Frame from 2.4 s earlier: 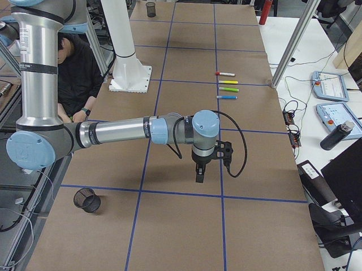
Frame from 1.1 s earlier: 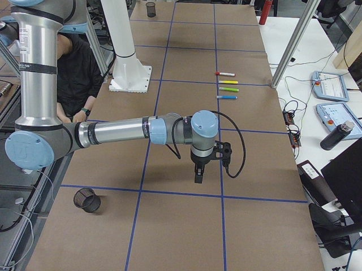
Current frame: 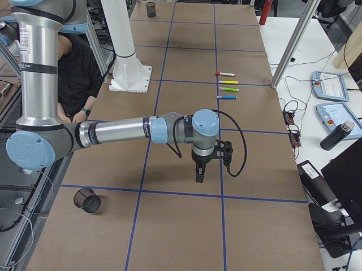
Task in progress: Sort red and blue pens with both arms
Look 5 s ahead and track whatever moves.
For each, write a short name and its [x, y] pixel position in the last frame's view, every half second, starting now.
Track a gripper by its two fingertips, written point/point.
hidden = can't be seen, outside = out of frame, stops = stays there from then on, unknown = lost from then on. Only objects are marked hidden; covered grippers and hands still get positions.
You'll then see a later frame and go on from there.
robot's left gripper: outside/[202, 2] outside/[204, 1] outside/[206, 0] outside/[208, 3] [217, 2]/[214, 8] [219, 27]/[219, 32] [224, 47]/[224, 54] [223, 61]/[223, 68] [222, 67]/[221, 74] [221, 69]/[221, 75] [220, 72]/[219, 78]
robot's right gripper: [201, 160]/[199, 180] [204, 157]/[203, 176] [204, 156]/[204, 175] [204, 157]/[204, 176] [204, 156]/[205, 175] [203, 155]/[204, 174] [203, 155]/[204, 174] [203, 154]/[204, 173] [203, 151]/[204, 169] [211, 138]/[211, 156] [217, 127]/[216, 144]

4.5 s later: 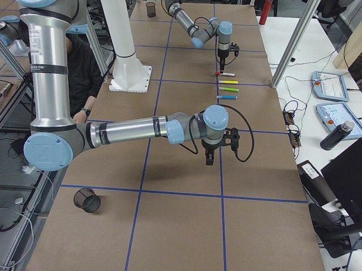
white pen with red cap: [225, 74] [225, 74] [225, 74] [227, 71] [230, 64] [234, 58] [236, 48] [237, 43] stops
robot's left gripper: [221, 69]/[221, 75] [220, 72]/[220, 78] [219, 73]/[219, 78] [219, 74]/[219, 78] [221, 74]/[221, 75] [227, 65]/[227, 66] [230, 50]/[230, 51] [231, 44]/[231, 44] stops
robot's right gripper: [211, 140]/[210, 157] [217, 128]/[216, 145] [218, 123]/[217, 140] [217, 123]/[216, 140] [217, 123]/[216, 139] [221, 110]/[221, 125] [220, 92]/[220, 104] [221, 90]/[221, 100] [221, 91]/[221, 100] stops

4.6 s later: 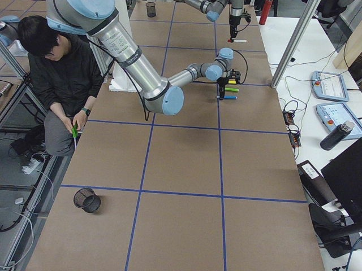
blue pen: [227, 97] [227, 97] [227, 97] [227, 97] [228, 96] [230, 89] [229, 91] [224, 105] [218, 124] [203, 144] [171, 168]
white pen with red cap: [237, 41] [237, 41] [237, 41] [237, 40] [236, 40] [235, 36] [230, 29] [223, 21] [215, 15] [210, 11] [210, 10]
robot's left gripper: [231, 43]/[231, 44] [231, 43]/[231, 44] [231, 43]/[231, 44] [231, 43]/[231, 44] [230, 42]/[231, 43] [229, 40]/[229, 41] [224, 30]/[224, 31] [215, 19]/[215, 20] [206, 14]/[206, 15] stops
robot's right gripper: [220, 92]/[221, 100] [220, 94]/[221, 100] [220, 95]/[221, 101] [220, 96]/[221, 101] [221, 96]/[221, 98] [224, 87]/[224, 89] [221, 91]/[222, 92] [218, 99]/[218, 101] [216, 120]/[218, 121] [198, 142]/[200, 144] [157, 166]/[157, 169]

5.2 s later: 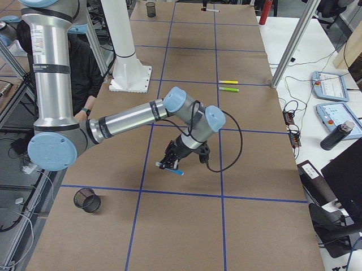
blue pen: [170, 169] hidden hidden hidden hidden hidden hidden hidden [88, 199] stops
robot's left gripper: [205, 12]/[205, 13] [206, 12]/[206, 12] [206, 11]/[206, 12] [207, 11]/[207, 12] [207, 11]/[207, 12] [208, 11]/[207, 12] [208, 11]/[208, 12] [208, 11]/[207, 12] [206, 11]/[206, 12] [198, 8]/[198, 9] outside/[186, 0]
robot's right gripper: [144, 169]/[144, 173] [108, 169]/[106, 172] [89, 168]/[85, 171] [81, 171]/[77, 174] [79, 172]/[76, 174] [78, 173]/[74, 175] [82, 175]/[74, 180] [95, 181]/[76, 196] [116, 195]/[97, 213] [155, 215]/[141, 239] [201, 196]/[192, 217]

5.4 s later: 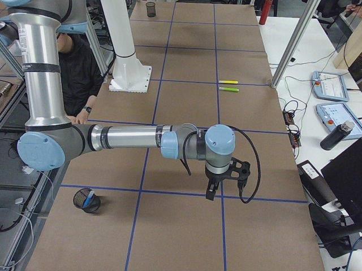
robot's right gripper: [219, 172]/[214, 192] [224, 151]/[219, 170] [224, 144]/[219, 162] [224, 139]/[219, 157] [223, 138]/[218, 156] [223, 139]/[218, 156] [222, 139]/[217, 156] [219, 137]/[214, 153] [217, 142]/[214, 158] [215, 153]/[211, 170] [208, 163]/[203, 181]

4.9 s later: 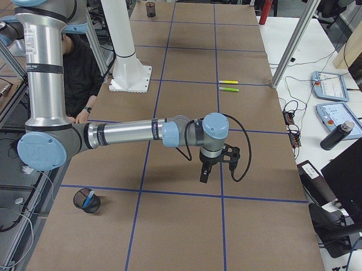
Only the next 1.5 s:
robot's right gripper: [209, 161]/[205, 179] [205, 165]/[200, 184] [203, 167]/[197, 185] [203, 167]/[196, 185]

